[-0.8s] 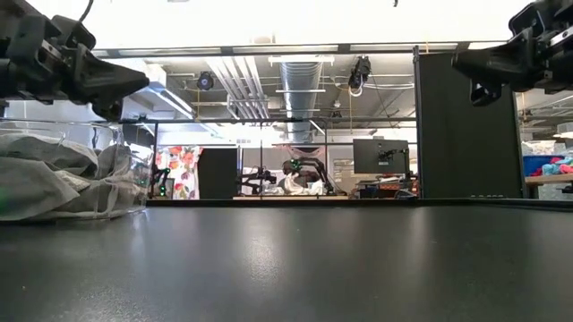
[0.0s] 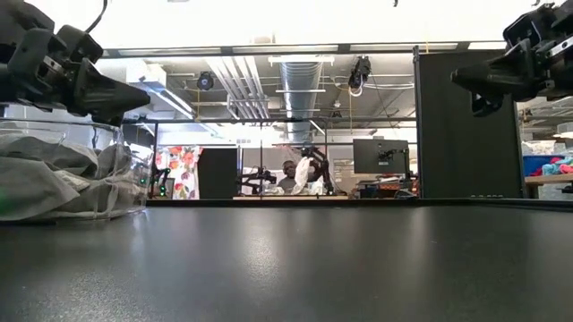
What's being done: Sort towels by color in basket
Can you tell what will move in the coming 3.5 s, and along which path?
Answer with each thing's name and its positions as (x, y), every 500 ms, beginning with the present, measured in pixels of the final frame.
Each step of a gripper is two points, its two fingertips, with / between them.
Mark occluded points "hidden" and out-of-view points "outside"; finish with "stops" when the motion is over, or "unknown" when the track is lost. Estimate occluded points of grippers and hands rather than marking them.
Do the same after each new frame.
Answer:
left gripper: (149, 98)/(149, 101) (152, 105)/(151, 108) (152, 108)/(151, 112) stops

